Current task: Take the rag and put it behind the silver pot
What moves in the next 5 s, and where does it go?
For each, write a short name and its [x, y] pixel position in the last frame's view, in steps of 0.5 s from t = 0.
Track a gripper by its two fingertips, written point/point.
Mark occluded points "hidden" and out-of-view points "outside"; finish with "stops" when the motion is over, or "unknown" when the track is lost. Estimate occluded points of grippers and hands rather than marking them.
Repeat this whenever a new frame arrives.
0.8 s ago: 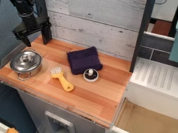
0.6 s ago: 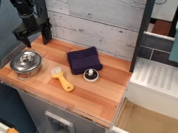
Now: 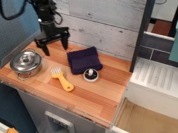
dark purple rag: [84, 60] [84, 60] [84, 60] [83, 59] [69, 57] [54, 53] [50, 51] stops
black robot gripper: [48, 56]/[66, 49] [71, 61]/[87, 54] [80, 65]/[93, 58] [79, 65]/[90, 57] [65, 62]/[75, 53] [50, 58]/[60, 50] [46, 53]/[55, 44] [44, 47]/[55, 38] [41, 42]/[54, 32] [38, 38]/[53, 28] [38, 38]/[53, 28]

